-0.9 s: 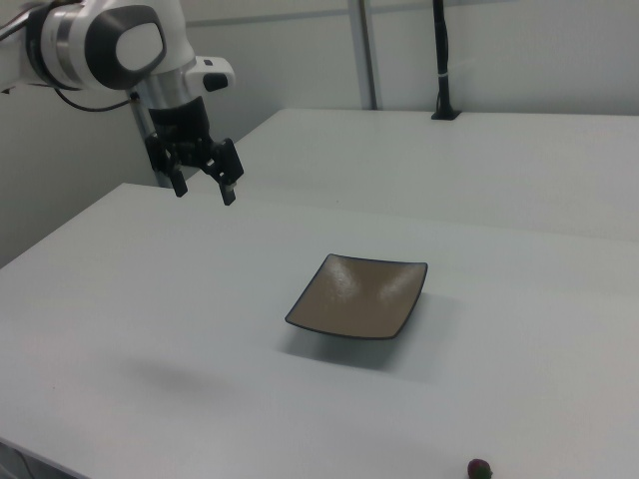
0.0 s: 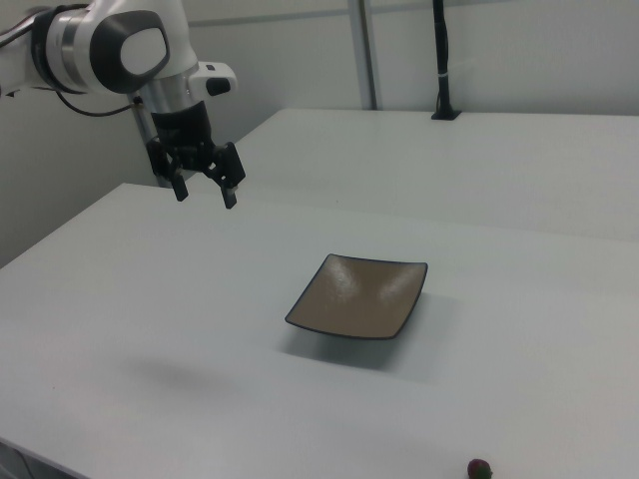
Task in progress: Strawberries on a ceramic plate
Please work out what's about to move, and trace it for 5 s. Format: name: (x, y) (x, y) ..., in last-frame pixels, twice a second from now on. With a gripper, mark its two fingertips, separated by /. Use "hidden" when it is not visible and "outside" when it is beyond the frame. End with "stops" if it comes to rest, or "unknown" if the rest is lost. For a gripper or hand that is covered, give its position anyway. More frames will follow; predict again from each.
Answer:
red strawberry: (479, 470) (479, 470) (479, 470) (479, 470) (479, 470) (479, 470) (478, 470) (474, 469) (463, 437) (435, 359) (390, 276)
gripper: (230, 206)/(186, 199) (253, 206)/(203, 205) (306, 217)/(249, 221) (379, 266)/(316, 270) (458, 364)/(394, 361) (488, 420)/(423, 419) (509, 455)/(444, 461) (489, 473)/(466, 475) (483, 452)/(461, 455) (452, 355)/(431, 359) (408, 273)/(388, 274)

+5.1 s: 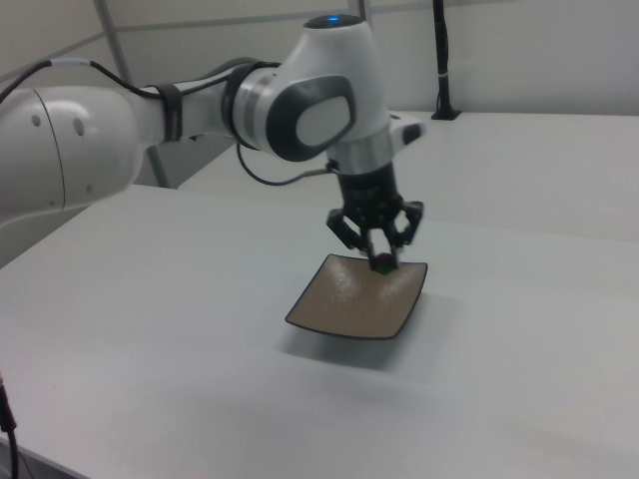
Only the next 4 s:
red strawberry: (383, 263) (372, 254) (364, 270) (357, 290) (350, 295) stops
gripper: (397, 266)/(378, 268) (377, 254)/(360, 254) (379, 279)/(363, 278) (367, 295)/(352, 293) (380, 284)/(335, 279) (348, 236)/(297, 231) (283, 204)/(233, 193) (231, 196)/(188, 186) (241, 200)/(198, 195)

